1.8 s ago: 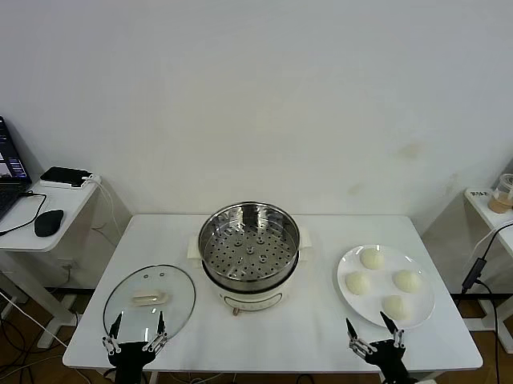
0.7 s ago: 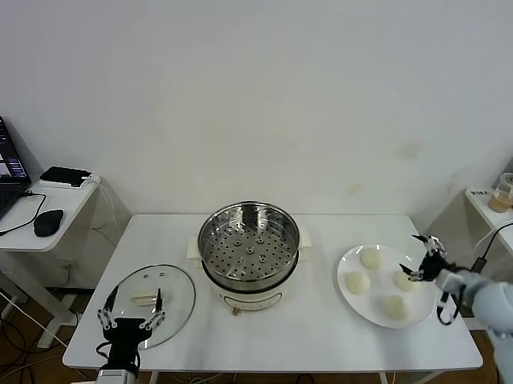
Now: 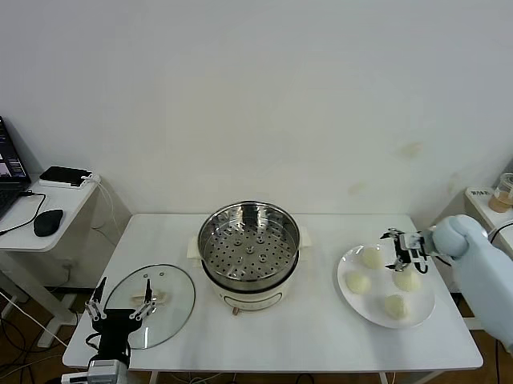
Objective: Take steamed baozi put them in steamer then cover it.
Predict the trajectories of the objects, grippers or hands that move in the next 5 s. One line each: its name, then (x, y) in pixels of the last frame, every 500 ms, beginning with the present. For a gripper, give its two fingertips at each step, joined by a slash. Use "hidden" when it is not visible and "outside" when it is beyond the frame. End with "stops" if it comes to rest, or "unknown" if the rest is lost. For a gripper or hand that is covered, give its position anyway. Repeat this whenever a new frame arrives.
white baozi: (372, 258) (372, 258) (371, 257) (375, 253) (369, 226) (325, 199) (274, 197) (253, 215) (248, 222) stops
robot's left gripper: (105, 279)/(148, 280) (98, 278)/(141, 279) (97, 277)/(140, 278) (98, 275)/(142, 277) (99, 273)/(142, 274) (94, 271)/(137, 272) (86, 271)/(130, 272) (84, 271)/(128, 271) (82, 271)/(126, 270) (78, 268)/(123, 268) (82, 260)/(127, 261)
robot's right gripper: (378, 241)/(383, 268) (371, 246)/(377, 271) (371, 248)/(376, 268) (375, 245)/(380, 264) (366, 209)/(371, 230) (304, 176)/(313, 198) (253, 198)/(269, 215) (244, 212)/(263, 224) (237, 219)/(257, 228) (233, 211)/(258, 224) (266, 190)/(285, 213)

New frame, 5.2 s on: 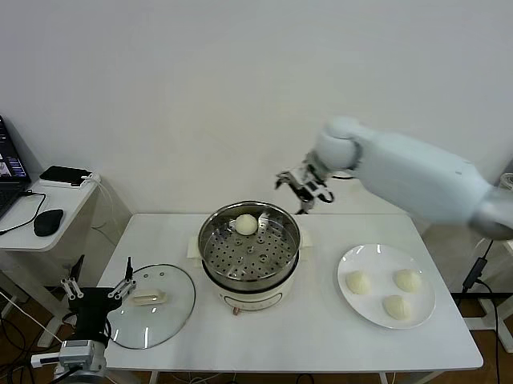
white baozi: (358, 282) (358, 282) (358, 282) (358, 282) (357, 282) (358, 280) (362, 268) (349, 231) (293, 208) (238, 225) (224, 241)
robot's right gripper: (296, 195)/(311, 222) (351, 244)/(361, 273) (360, 259)/(369, 287) (355, 264)/(364, 291) (355, 269)/(362, 292) (357, 271)/(363, 289) (367, 260)/(373, 279) (346, 215)/(351, 234) (275, 197)/(280, 216) (231, 221)/(236, 240) (225, 231)/(229, 250)

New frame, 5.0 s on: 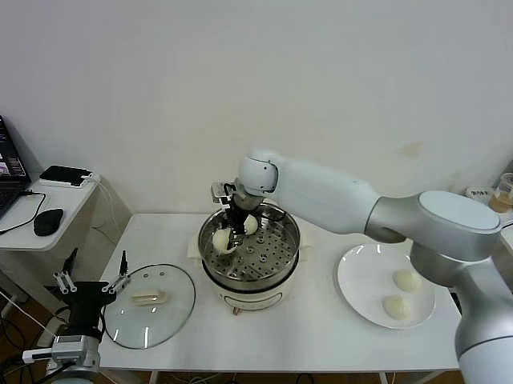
white baozi: (395, 306) (395, 306) (395, 306) (395, 306) (395, 306) (395, 306) (395, 306) (397, 306) (399, 297) (391, 264) (342, 217)
robot's left gripper: (76, 250)/(123, 252) (78, 250)/(125, 252) (80, 248)/(126, 251) (87, 251)/(132, 254) (86, 255)/(131, 258) (86, 257)/(132, 260) (87, 257)/(132, 260) (87, 257)/(133, 260) (89, 255)/(135, 258) (88, 253)/(134, 257) (85, 253)/(131, 256)
robot's right gripper: (225, 231)/(229, 250) (231, 220)/(238, 247) (280, 207)/(292, 235) (356, 241)/(369, 271) (394, 276)/(407, 307) (401, 284)/(413, 315) (397, 290)/(407, 319) (396, 296)/(404, 319) (399, 291)/(405, 310) (391, 253)/(395, 272) (332, 198)/(337, 217)

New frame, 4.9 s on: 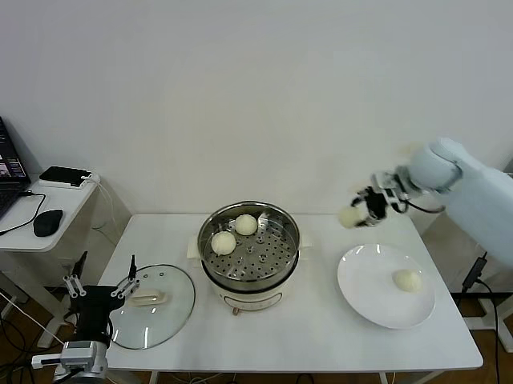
white baozi: (350, 216) (288, 221) (263, 233) (255, 248) (248, 264) stops
white baozi: (407, 280) (407, 280) (407, 280) (407, 280) (407, 280) (407, 280) (407, 280) (407, 280) (407, 280) (406, 279) (380, 255)
robot's left gripper: (86, 253)/(132, 256) (78, 254)/(125, 257) (72, 255)/(120, 256) (72, 254)/(120, 256) (71, 251)/(119, 253) (77, 249)/(124, 252) (87, 251)/(132, 255) (87, 254)/(132, 258) stops
robot's right gripper: (342, 203)/(347, 222) (275, 206)/(284, 224) (246, 241)/(260, 257) (239, 255)/(259, 270) (245, 234)/(269, 256) (308, 211)/(321, 239) (383, 244)/(392, 272) (413, 261)/(421, 290) (411, 266)/(418, 293) (406, 270)/(410, 291) (407, 265)/(410, 282)

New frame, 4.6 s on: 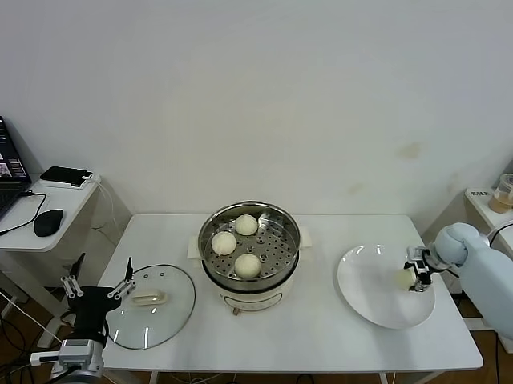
white baozi: (406, 279) (376, 251) (347, 223) (321, 211) (300, 224) (279, 236) (271, 243) stops
robot's left gripper: (84, 255)/(129, 258) (84, 253)/(130, 256) (87, 251)/(133, 255) (88, 252)/(133, 255) (85, 251)/(131, 254) (82, 250)/(128, 253) (82, 250)/(128, 253) (83, 250)/(129, 253) (89, 254)/(134, 256) (97, 262)/(138, 270) (102, 286)/(124, 306)
robot's right gripper: (406, 271)/(410, 291) (406, 261)/(410, 279) (371, 215)/(374, 234) (302, 200)/(305, 220) (276, 220)/(276, 240) (273, 232)/(273, 251) (275, 224)/(275, 252) (271, 203)/(267, 233) (281, 185)/(262, 213) (361, 217)/(330, 229) (406, 256)/(371, 260)

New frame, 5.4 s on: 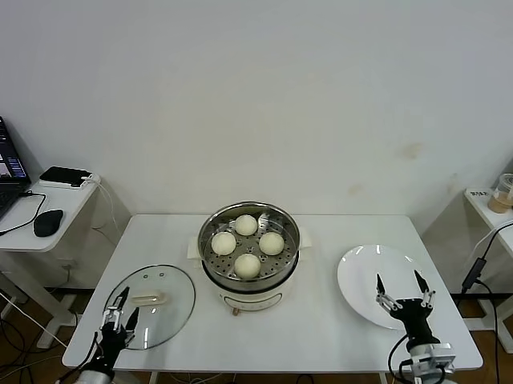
glass lid with cream handle: (149, 306) (149, 306) (149, 306) (149, 306) (147, 305) (141, 298) (124, 275) (126, 250) (167, 230) (211, 225) (227, 230)
robot's left gripper: (126, 288)/(137, 308) (146, 284)/(151, 304) (144, 276)/(149, 296) (143, 269)/(148, 288) (146, 271)/(148, 283) (145, 274)/(146, 276) (125, 254)/(126, 256) (116, 219)/(118, 221) (160, 199)/(161, 201) (215, 195)/(216, 197) (248, 202)/(249, 204)
robot's right gripper: (415, 272)/(379, 274) (421, 280)/(385, 282) (420, 282)/(384, 284) (419, 284)/(383, 286) (419, 283)/(382, 284) (415, 280)/(379, 282) (414, 280)/(377, 285) (411, 278)/(375, 284) (398, 277)/(363, 283) (386, 278)/(352, 285) (384, 280)/(350, 287)

